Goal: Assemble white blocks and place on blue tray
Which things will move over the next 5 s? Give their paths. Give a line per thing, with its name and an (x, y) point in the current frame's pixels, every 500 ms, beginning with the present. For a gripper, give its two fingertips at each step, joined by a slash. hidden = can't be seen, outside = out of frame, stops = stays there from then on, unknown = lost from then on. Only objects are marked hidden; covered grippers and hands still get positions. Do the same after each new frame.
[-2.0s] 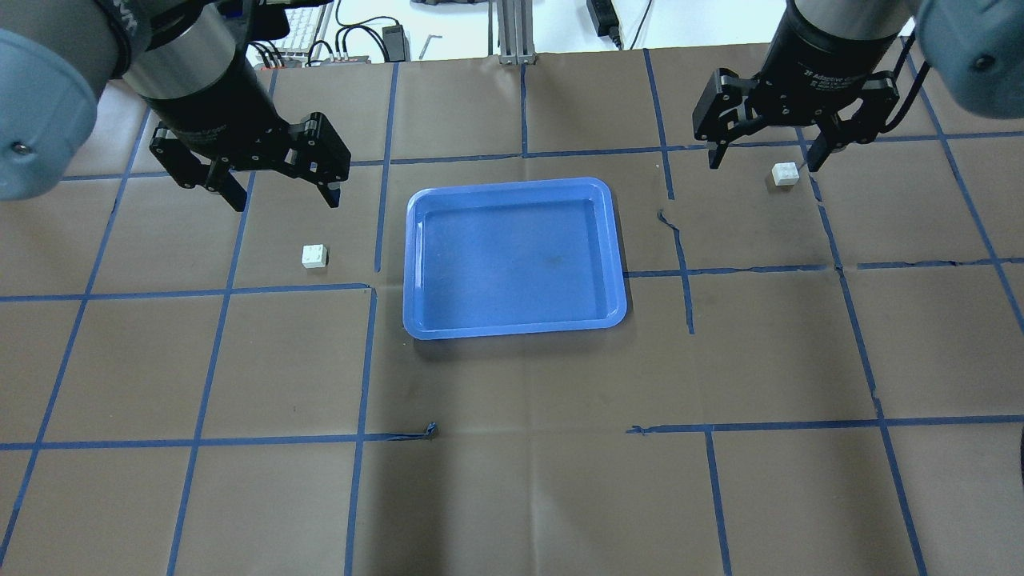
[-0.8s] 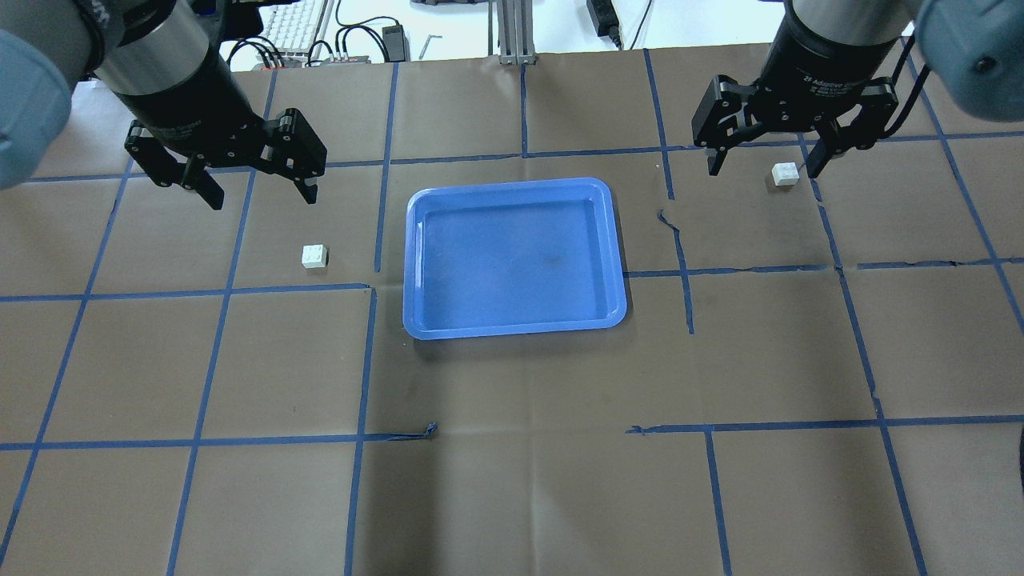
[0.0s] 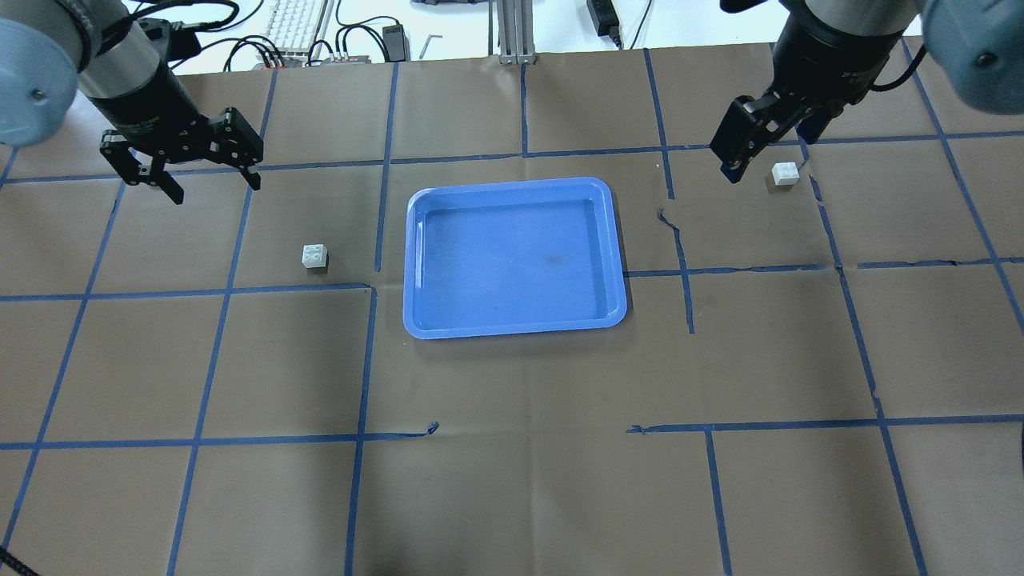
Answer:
white block: (314, 256) (314, 256) (314, 256) (314, 256) (314, 256) (327, 239) (356, 229) (443, 241) (472, 253) (492, 267) (501, 272)
white block: (784, 174) (784, 174) (784, 174) (784, 174) (784, 174) (784, 174) (784, 174) (784, 174) (784, 174) (787, 166) (792, 148)
robot's left gripper: (198, 203)/(266, 192) (251, 217)/(308, 217) (287, 244)/(337, 246) (297, 257)/(339, 258) (310, 261)/(329, 262) (327, 237)/(345, 244) (386, 226)/(395, 243) (450, 236)/(450, 256) (491, 259)/(489, 279) (500, 264)/(499, 283) (508, 269)/(507, 289)
robot's right gripper: (738, 177)/(802, 137) (827, 171)/(836, 111) (882, 112)/(854, 58) (889, 97)/(860, 48) (864, 134)/(845, 88) (817, 161)/(803, 117) (800, 183)/(786, 141) (797, 189)/(783, 149) (793, 185)/(783, 155) (792, 172)/(787, 156) (806, 146)/(800, 128)

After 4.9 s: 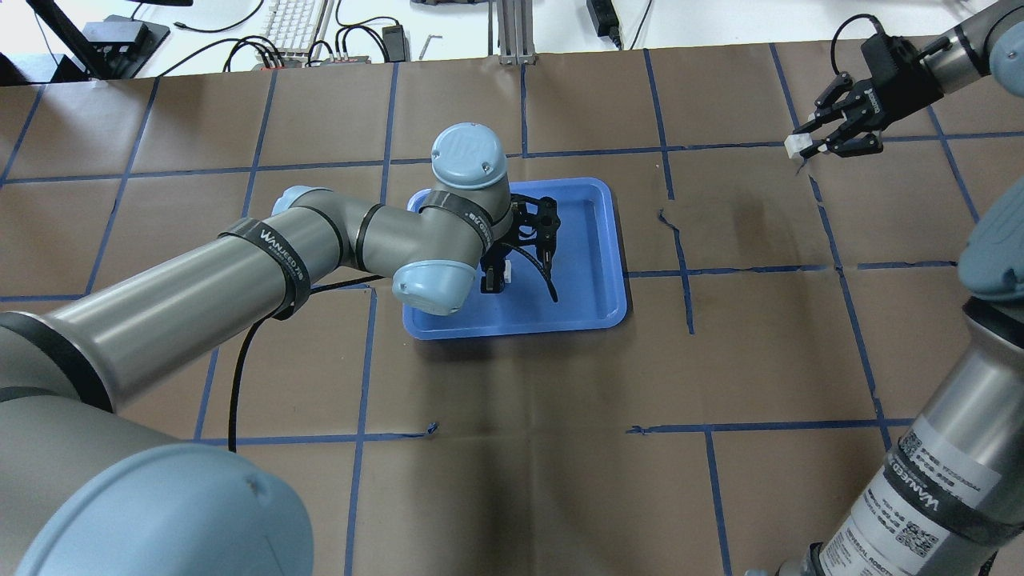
white block: (798, 146) (771, 156) (722, 181) (653, 207) (596, 224) (543, 242) (535, 257) (529, 262) (528, 267) stops
robot's left gripper: (506, 268)/(505, 288) (507, 263)/(508, 297) (474, 236)/(477, 287) (397, 237)/(402, 293) (340, 241)/(349, 305) (269, 216)/(311, 270) (245, 205)/(324, 216) (242, 207)/(325, 198) (238, 206)/(321, 194) stops
robot's right gripper: (804, 151)/(798, 133) (787, 154)/(780, 136) (732, 189)/(724, 170) (661, 216)/(657, 198) (574, 236)/(574, 217) (539, 258)/(540, 239) (534, 267)/(535, 248) (528, 275)/(530, 257) (528, 277)/(529, 258) stops

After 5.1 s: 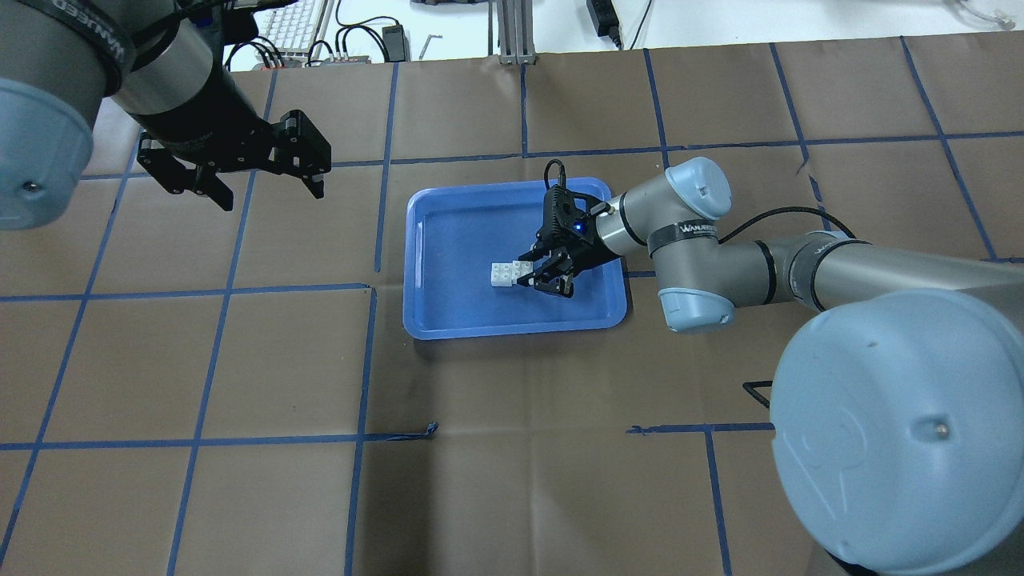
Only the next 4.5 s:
robot's left gripper: (234, 204)/(318, 191) (231, 203)/(315, 191) (228, 204)/(312, 195) (225, 203)/(309, 196) (223, 203)/(308, 196) (222, 204)/(307, 197) (221, 204)/(306, 197) (216, 209)/(303, 201) stops
robot's right gripper: (522, 281)/(523, 263) (522, 283)/(524, 264) (523, 285)/(524, 265) (524, 290)/(525, 260) (527, 284)/(533, 237) (549, 239)/(571, 196) (613, 199)/(656, 166) (686, 184)/(751, 173) (712, 154)/(795, 151) (701, 156)/(787, 154)

